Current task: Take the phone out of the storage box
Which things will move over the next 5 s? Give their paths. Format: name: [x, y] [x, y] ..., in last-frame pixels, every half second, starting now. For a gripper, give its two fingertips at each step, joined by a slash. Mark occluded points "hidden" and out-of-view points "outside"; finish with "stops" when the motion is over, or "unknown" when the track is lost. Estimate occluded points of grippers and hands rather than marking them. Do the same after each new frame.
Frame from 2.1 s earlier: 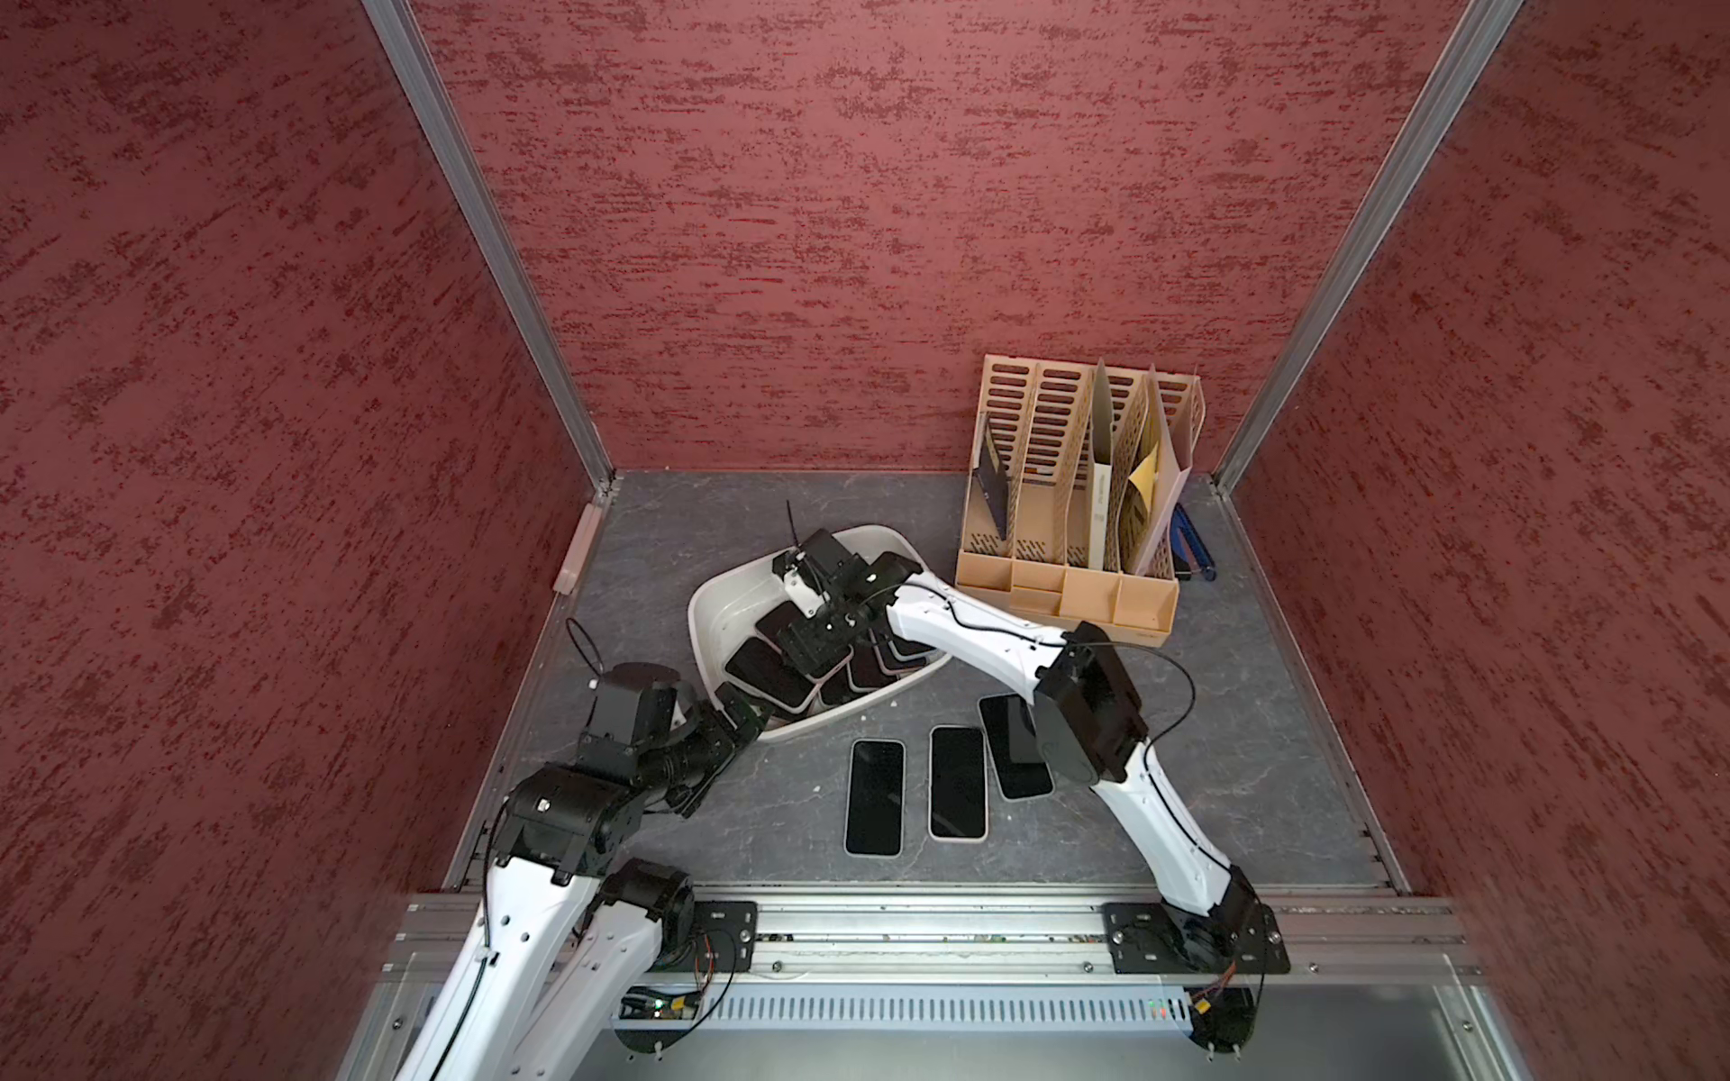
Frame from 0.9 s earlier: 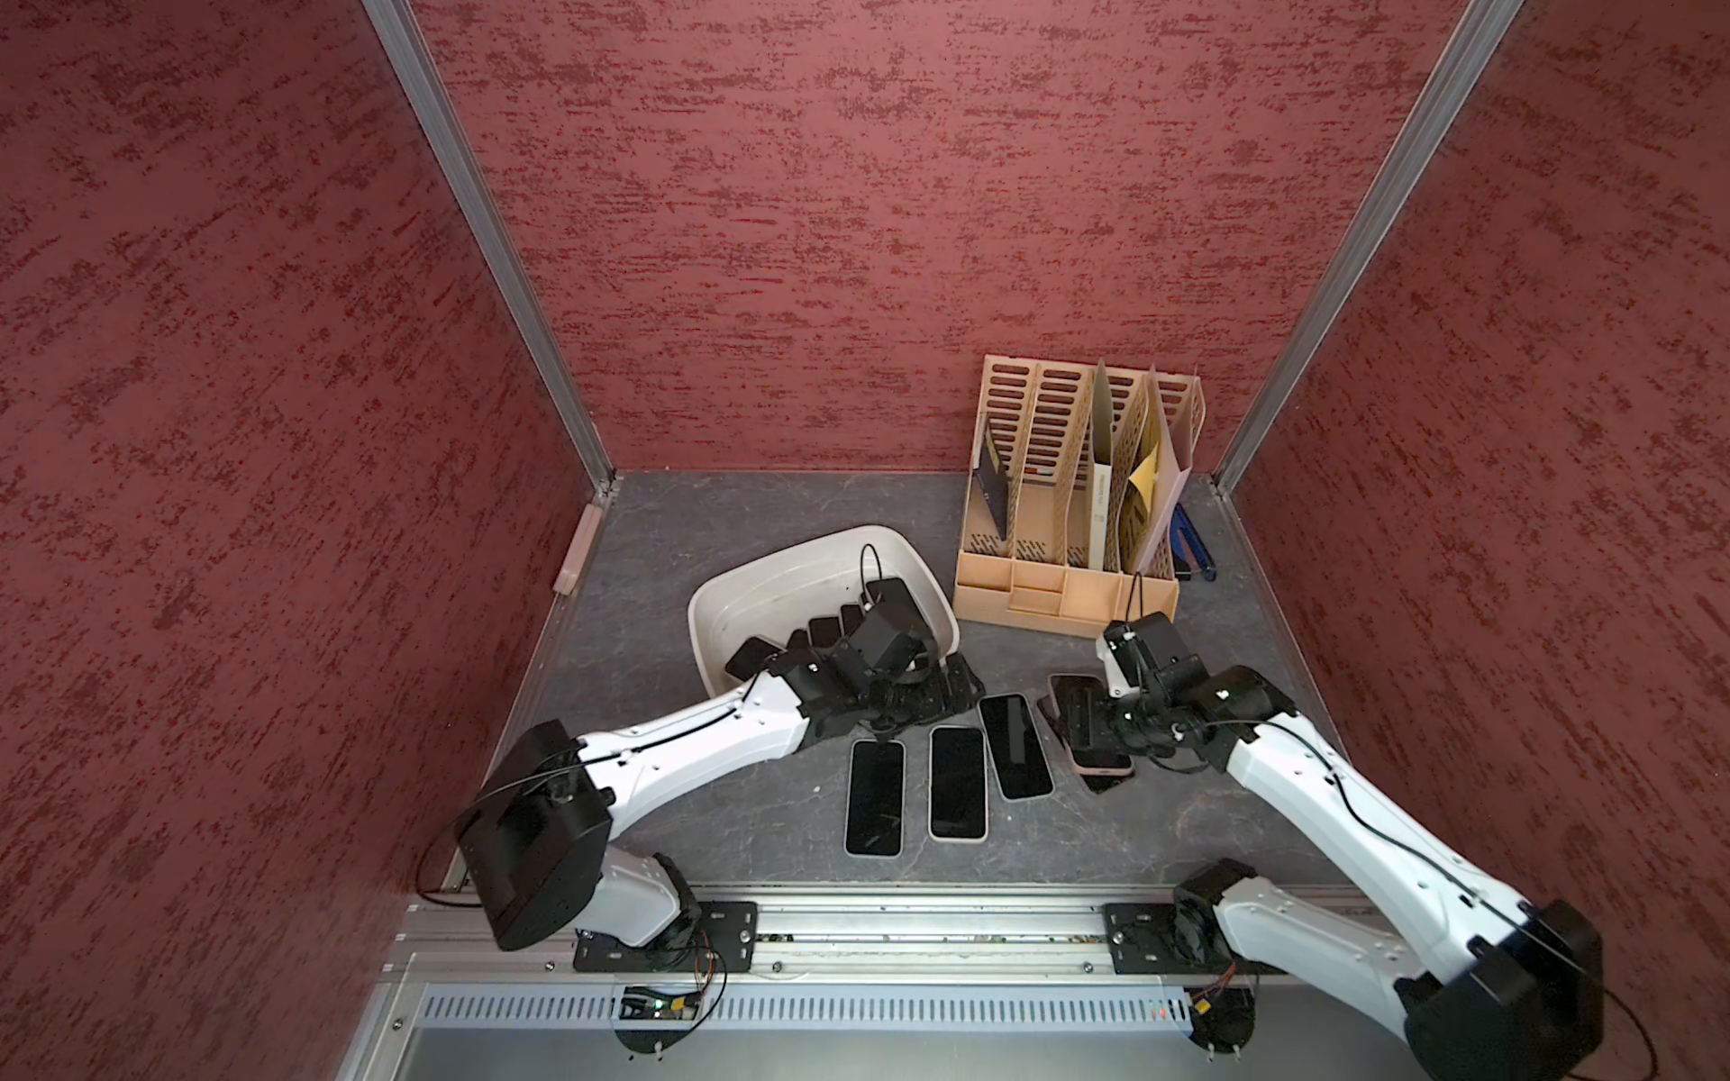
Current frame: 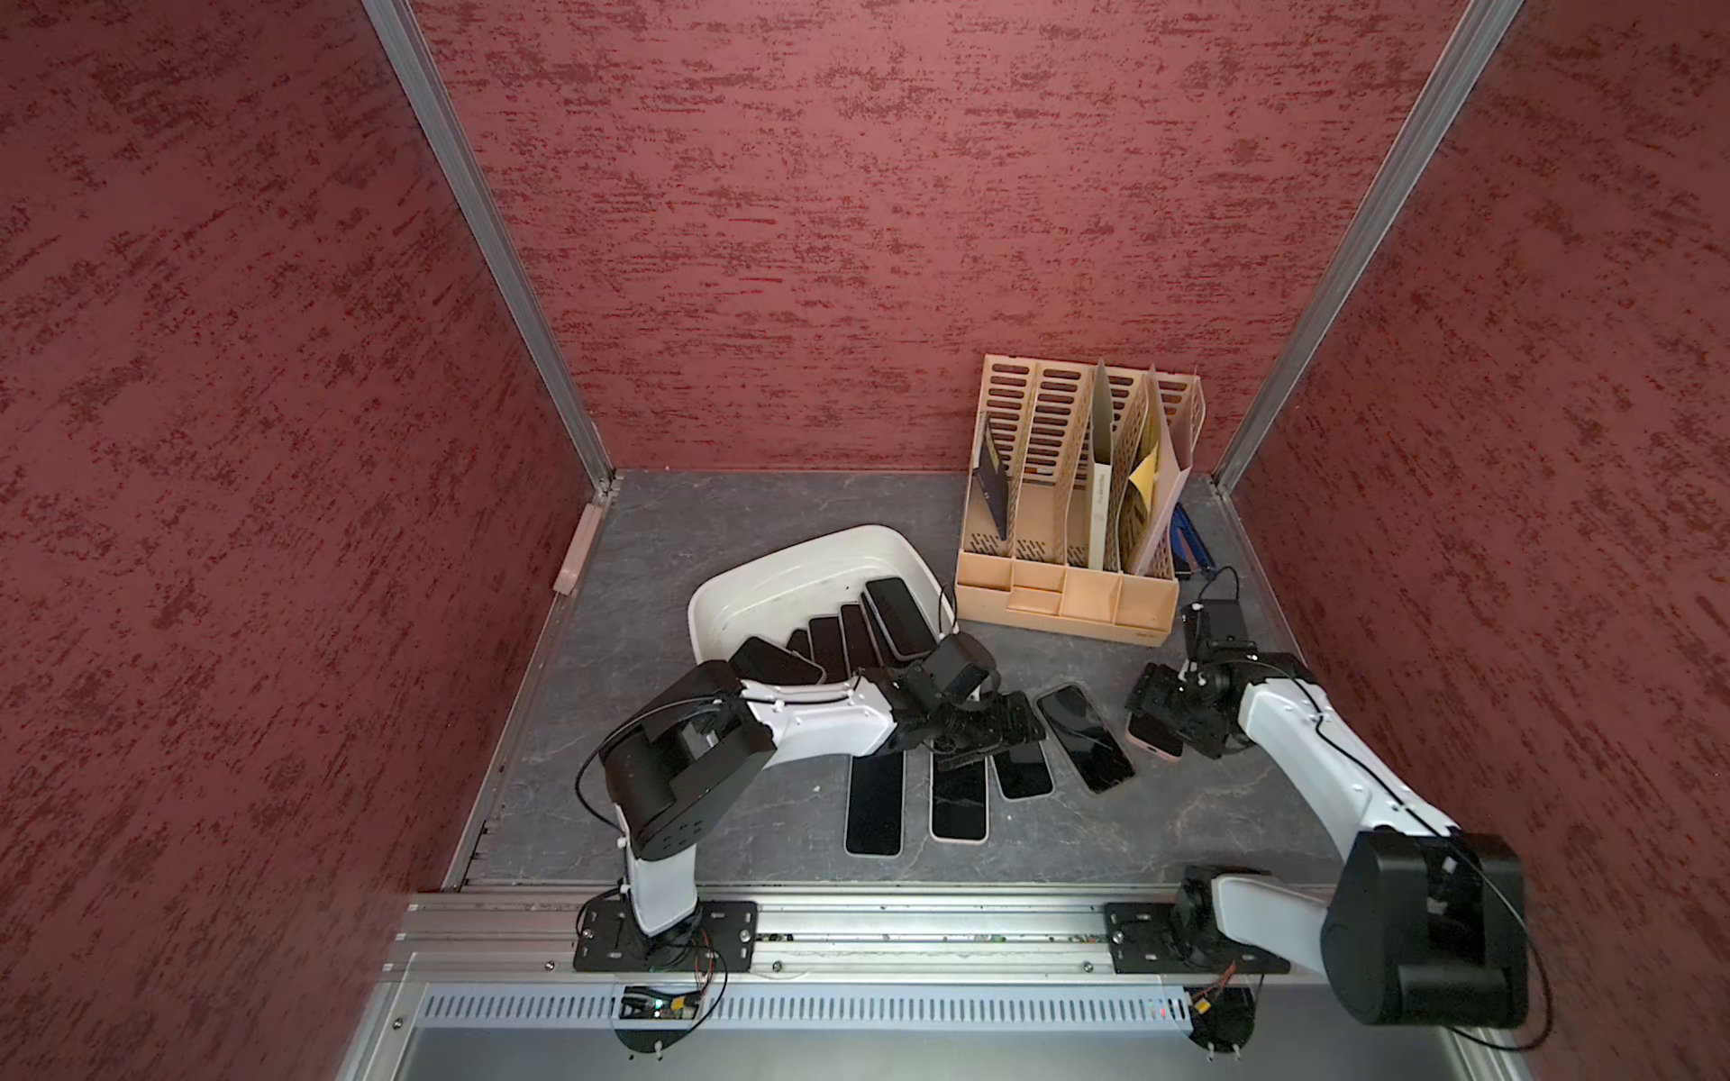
robot's left gripper: [985, 753]/[1044, 736] [982, 757]/[1040, 739] [953, 723]/[1014, 702] [872, 688]/[925, 662] [743, 696]/[792, 654] [711, 706]/[758, 658] [699, 721]/[749, 672] [704, 723]/[753, 674] [705, 728]/[754, 679] [705, 729]/[755, 680] [713, 714]/[760, 665]
robot's right gripper: [1131, 705]/[1181, 734] [1126, 697]/[1174, 723] [1128, 690]/[1186, 721] [1143, 663]/[1205, 703] [1009, 654]/[1074, 665] [834, 613]/[897, 601] [771, 672]/[826, 639] [770, 710]/[807, 659] [781, 705]/[815, 651] [780, 701]/[810, 655] [780, 687]/[814, 648]

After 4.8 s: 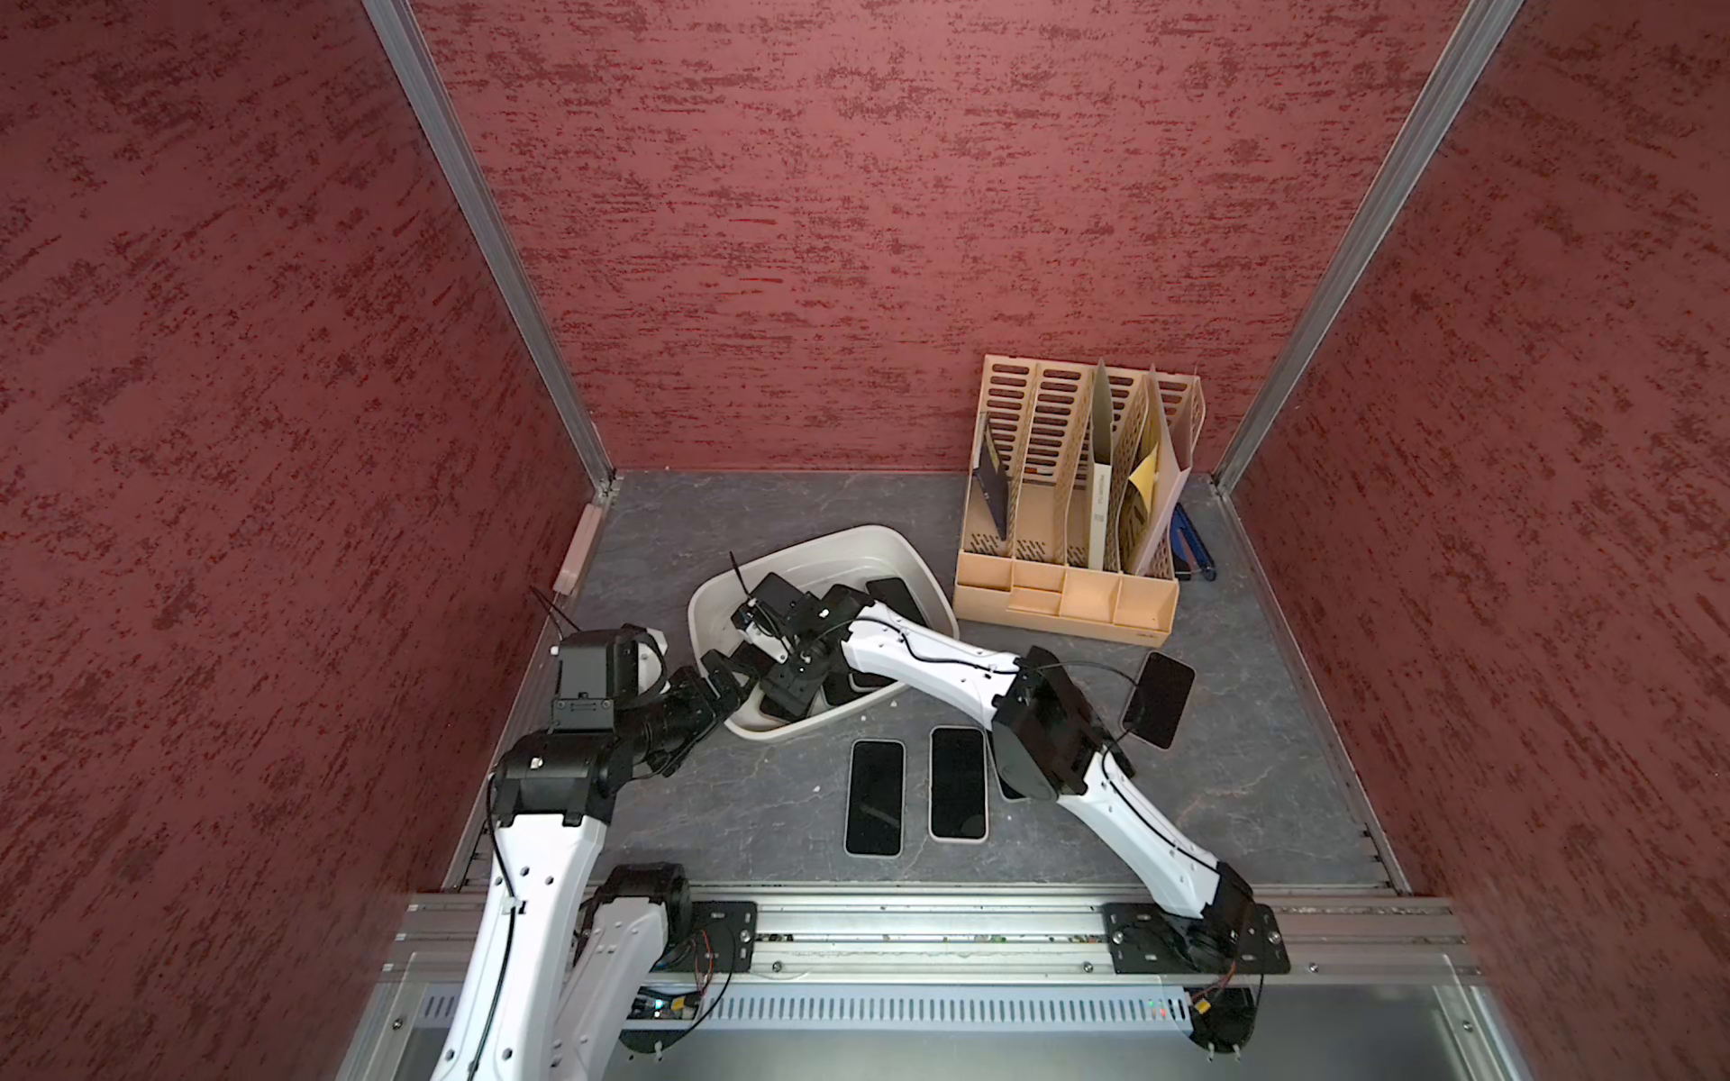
black phone with white edge: [773, 676] [773, 619] [933, 619] [1105, 675] [1215, 710] [1224, 716] stops
robot's left gripper: [707, 724]/[756, 675] [727, 700]/[769, 651] [803, 669]/[843, 631] [845, 655]/[887, 622] [822, 656]/[863, 621] [807, 663]/[849, 625] [804, 665]/[845, 626] [795, 674]/[837, 633] [787, 685]/[832, 641] [787, 664]/[835, 624] [764, 664]/[811, 623]
robot's right gripper: [781, 696]/[812, 654] [781, 648]/[821, 613] [931, 648]/[980, 622] [1137, 679]/[1197, 703] [1183, 694]/[1237, 731] [1190, 714]/[1244, 747] [1188, 724]/[1242, 756] [1186, 725]/[1244, 761] [1193, 700]/[1259, 744] [1060, 592]/[1123, 612] [864, 621]/[918, 606]

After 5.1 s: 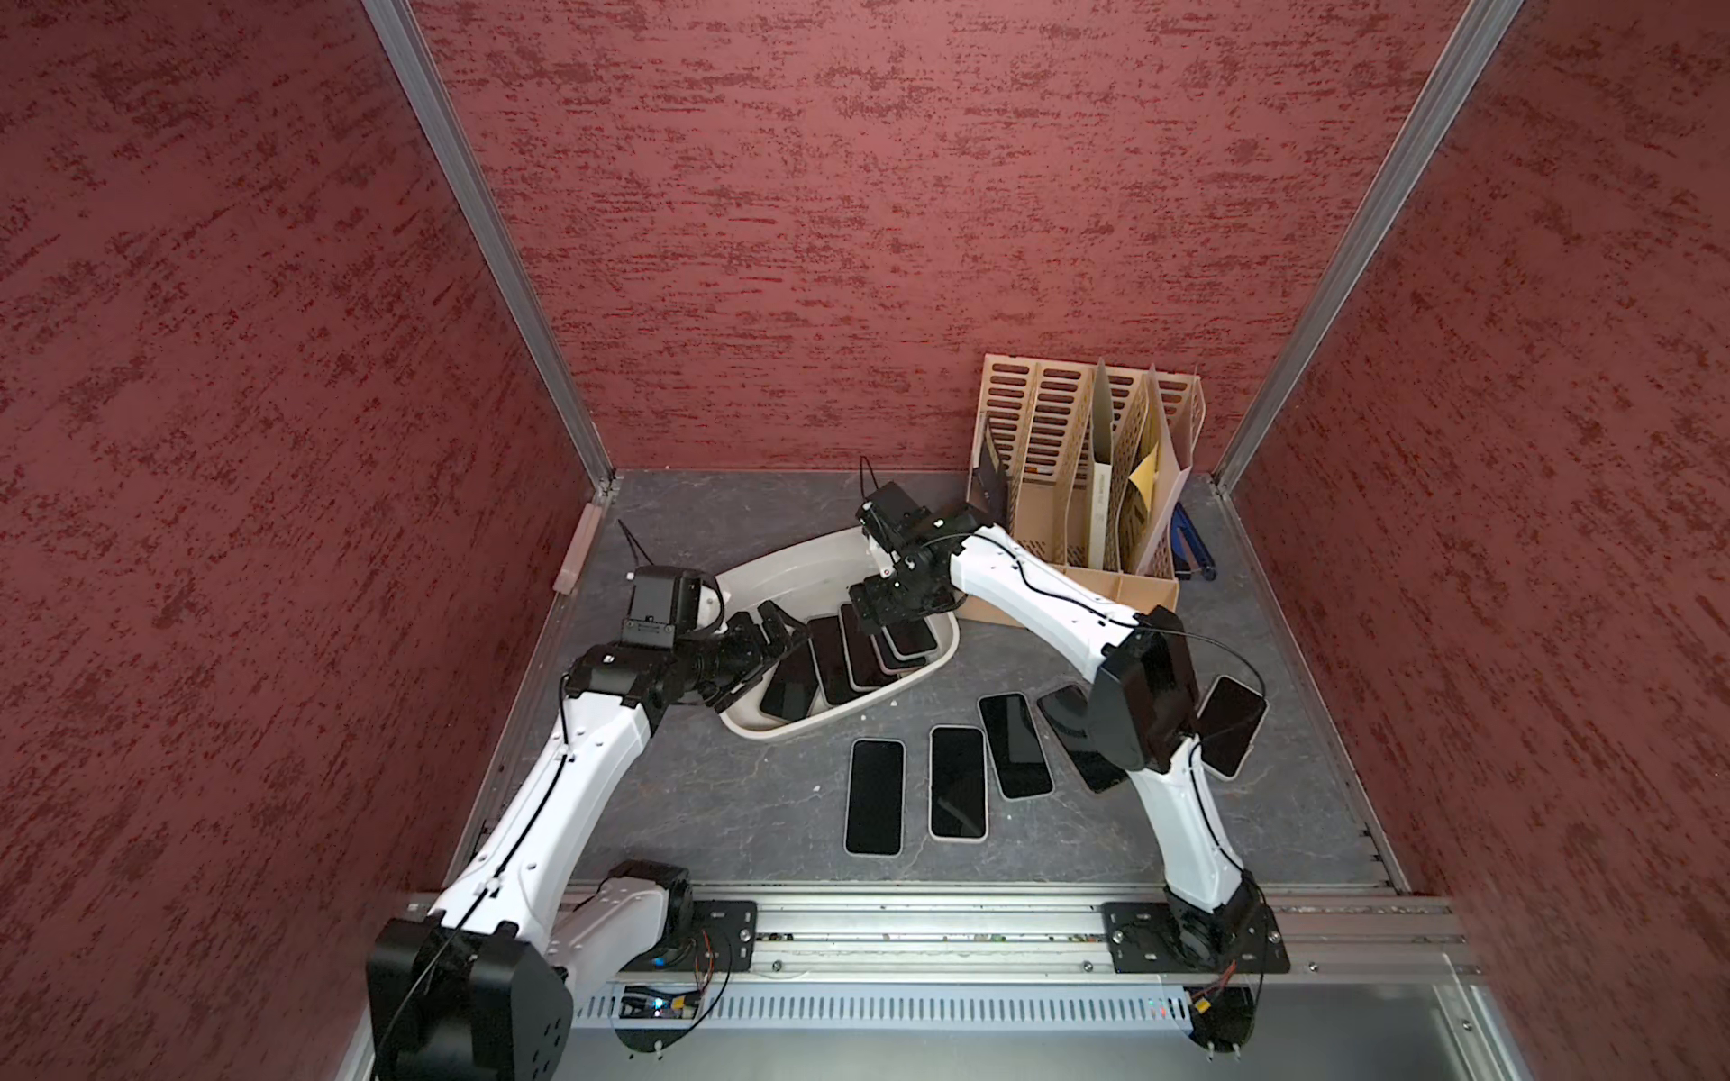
robot's right gripper: [864, 624]/[916, 607] [885, 636]/[925, 618] [886, 632]/[919, 614] [900, 618]/[925, 603] [923, 599]/[950, 585] [889, 619]/[932, 601] [871, 616]/[925, 599] [870, 621]/[924, 611] [838, 648]/[886, 636] [846, 642]/[902, 632] [863, 621]/[916, 618]

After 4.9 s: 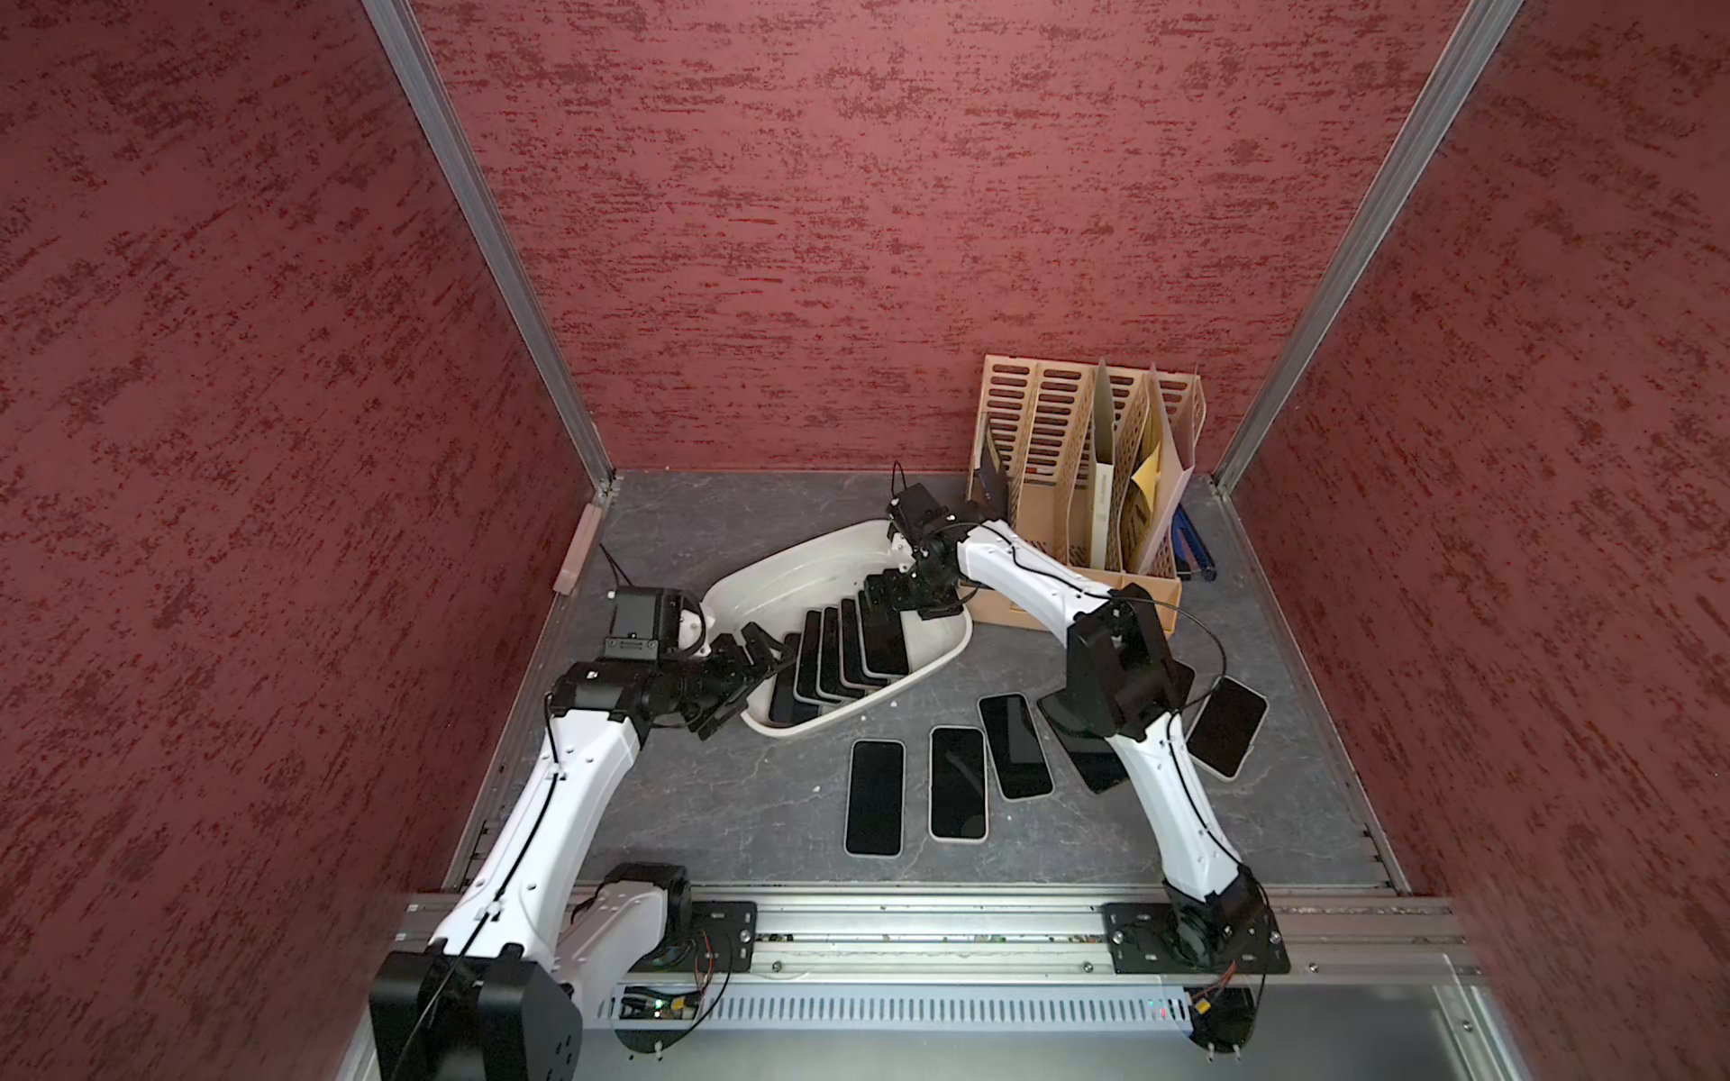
black smartphone: [881, 635] [881, 635] [881, 635] [878, 635] [881, 635] [896, 651] [911, 667] [901, 644] [903, 627] stops
robot's left gripper: [747, 701]/[793, 656] [745, 704]/[791, 659] [743, 708]/[790, 662] [741, 712]/[788, 666] [741, 715]/[788, 668] [746, 703]/[791, 657] [785, 692]/[830, 651] [791, 685]/[836, 644] [778, 689]/[825, 648] [761, 693]/[810, 652] [756, 698]/[805, 656]
robot's right gripper: [867, 620]/[921, 616] [857, 631]/[909, 630] [853, 632]/[902, 631] [852, 640]/[900, 631] [853, 635]/[895, 627] [844, 583]/[886, 579] [909, 639]/[952, 638] [926, 682]/[977, 682] [867, 602]/[926, 596] [885, 633]/[941, 621] [873, 633]/[928, 622]

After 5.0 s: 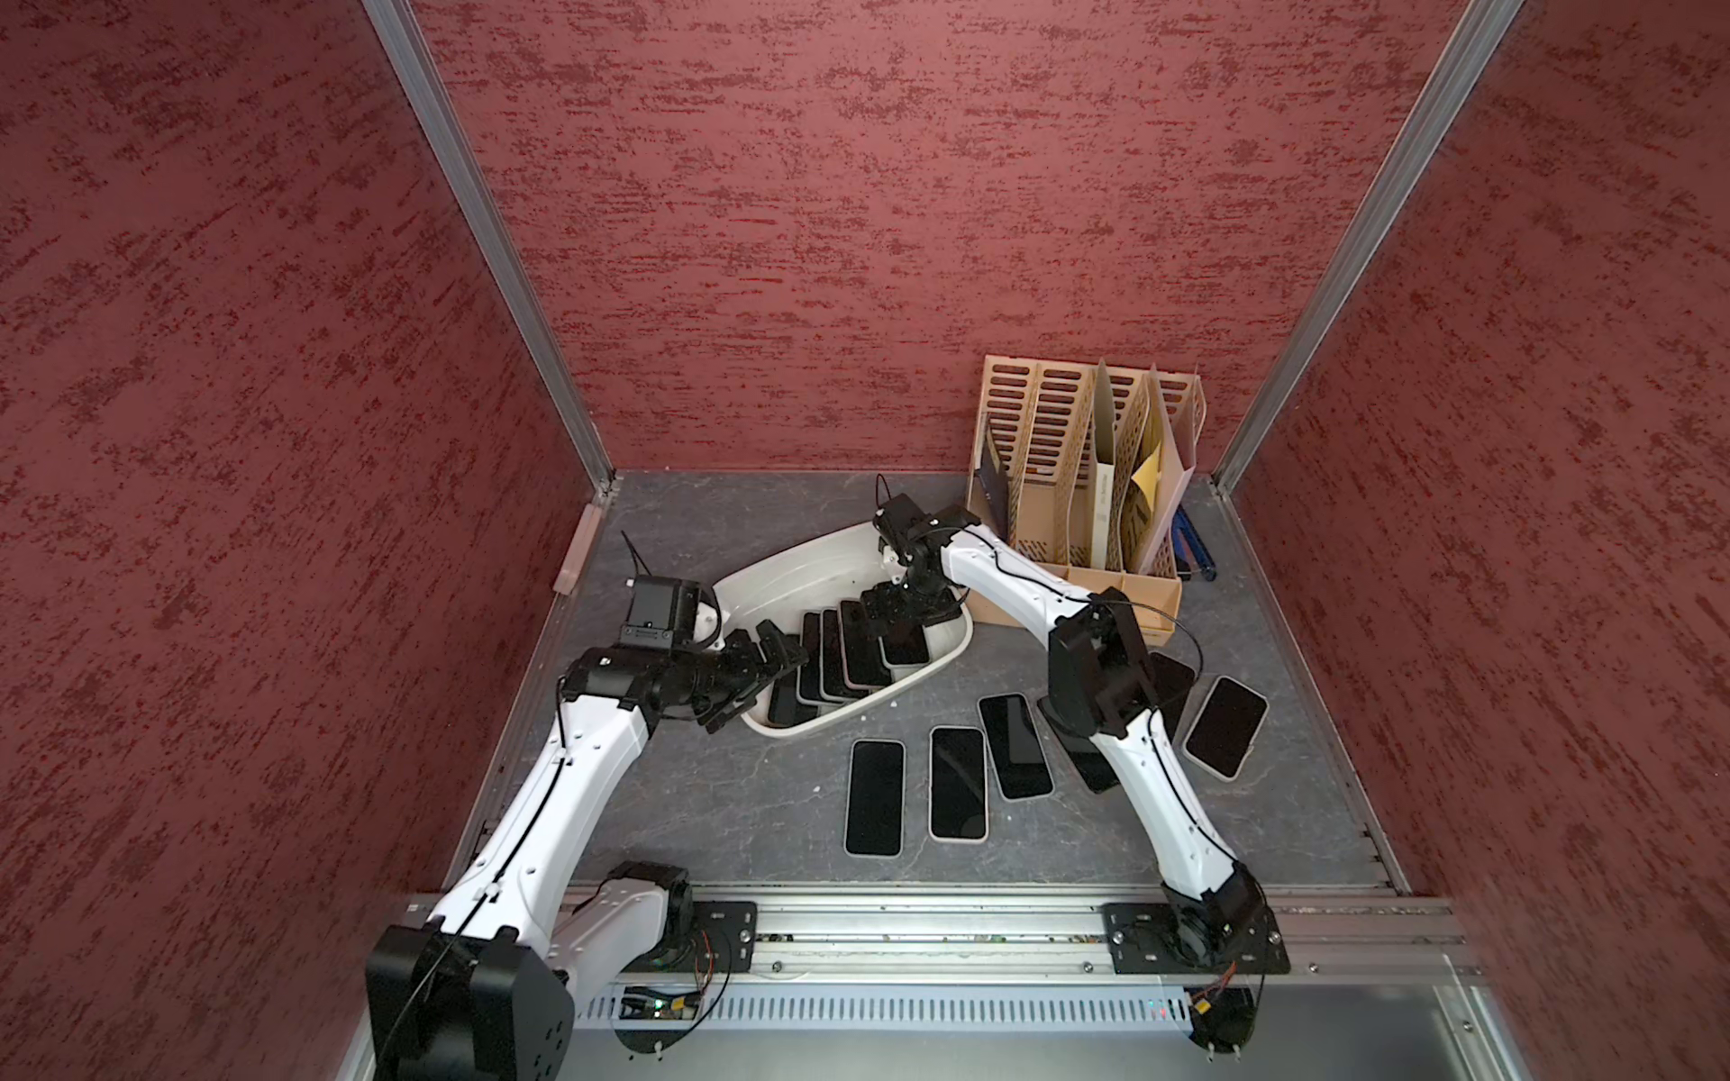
black smartphone: [900, 624] [895, 624] [882, 624] [868, 623] [858, 622] [849, 631] [830, 699] [810, 767] [796, 820] [801, 809] [803, 804]
robot's left gripper: [756, 698]/[805, 656] [748, 698]/[797, 654] [746, 700]/[795, 657] [746, 700]/[795, 657] [762, 672]/[804, 629] [775, 653]/[812, 609] [761, 645]/[800, 601] [739, 681]/[781, 635] [736, 695]/[780, 649] [732, 695]/[777, 649] [733, 673]/[777, 627]
robot's right gripper: [873, 633]/[928, 622] [871, 635]/[918, 627] [855, 635]/[896, 628] [846, 632]/[885, 630] [835, 628]/[870, 633] [832, 621]/[865, 627] [818, 658]/[853, 661] [795, 838]/[837, 820] [762, 833]/[812, 807] [779, 820]/[829, 789] [773, 774]/[835, 733]

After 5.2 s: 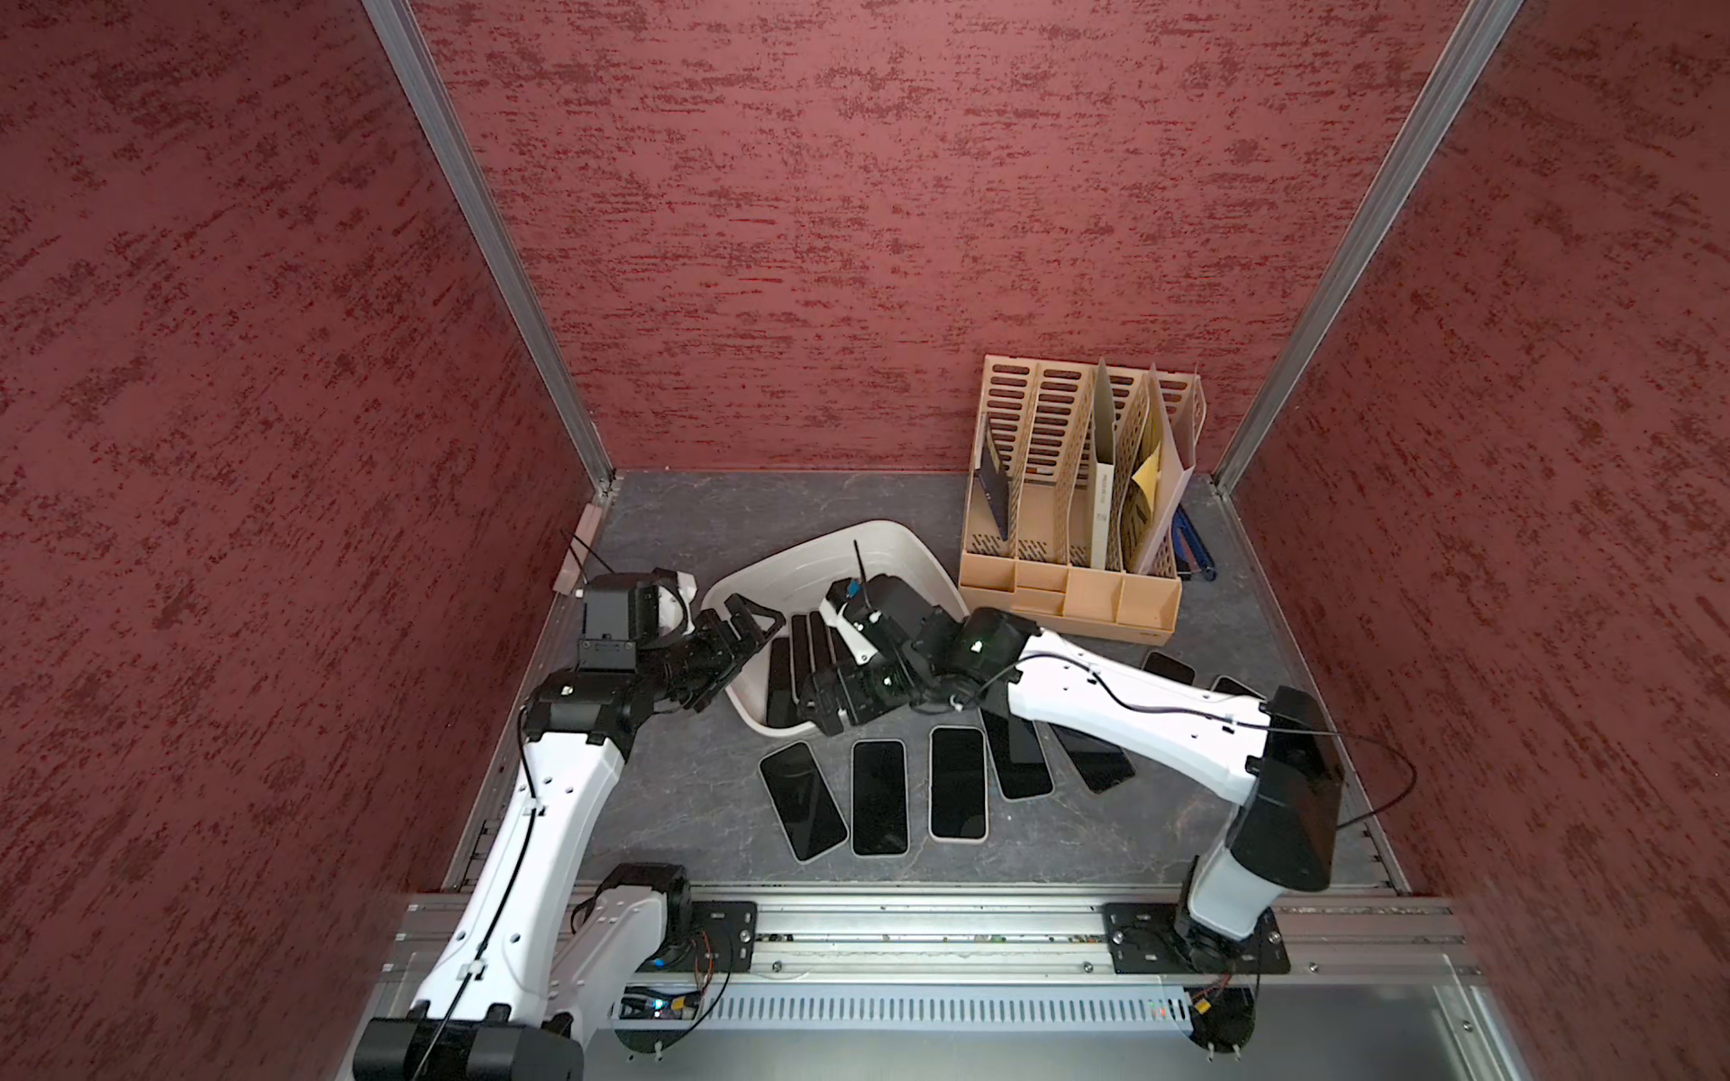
robot's right gripper: [802, 709]/[863, 684] [844, 649]/[902, 636] [832, 638]/[886, 630] [826, 654]/[877, 647] [828, 654]/[871, 643] [817, 633]/[856, 631] [815, 620]/[864, 619] [858, 633]/[913, 617] [866, 650]/[921, 632] stops

